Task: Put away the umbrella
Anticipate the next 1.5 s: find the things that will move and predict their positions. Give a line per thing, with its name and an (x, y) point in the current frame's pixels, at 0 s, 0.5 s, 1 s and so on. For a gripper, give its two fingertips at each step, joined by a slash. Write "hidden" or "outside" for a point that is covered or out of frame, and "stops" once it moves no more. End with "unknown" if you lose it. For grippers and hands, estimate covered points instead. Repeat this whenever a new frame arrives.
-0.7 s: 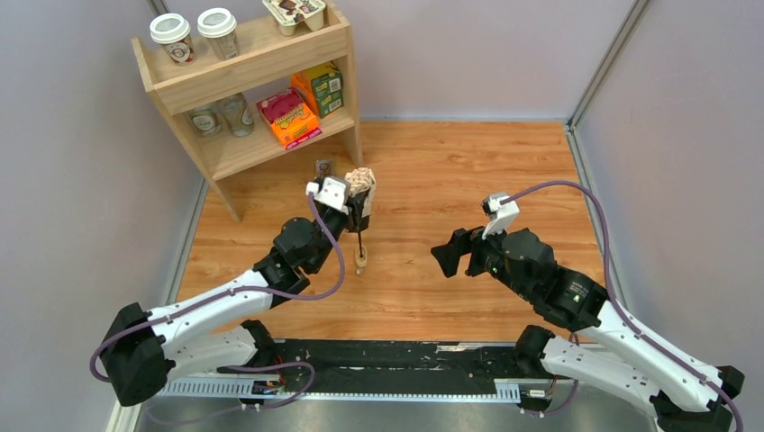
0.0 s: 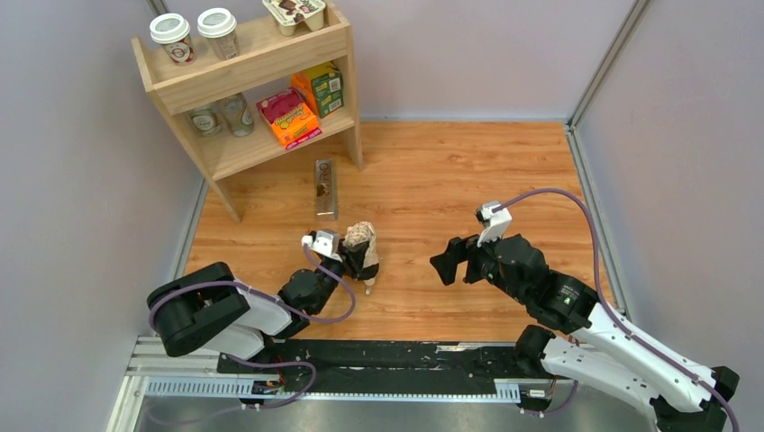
robot's left gripper: (360, 236)/(369, 240) (365, 210)/(376, 209) (358, 234)/(374, 239) (359, 209)/(384, 216)
robot's right gripper: (432, 260)/(462, 248) (435, 262)/(466, 251) (446, 263)/(477, 252) (485, 239)/(522, 235)

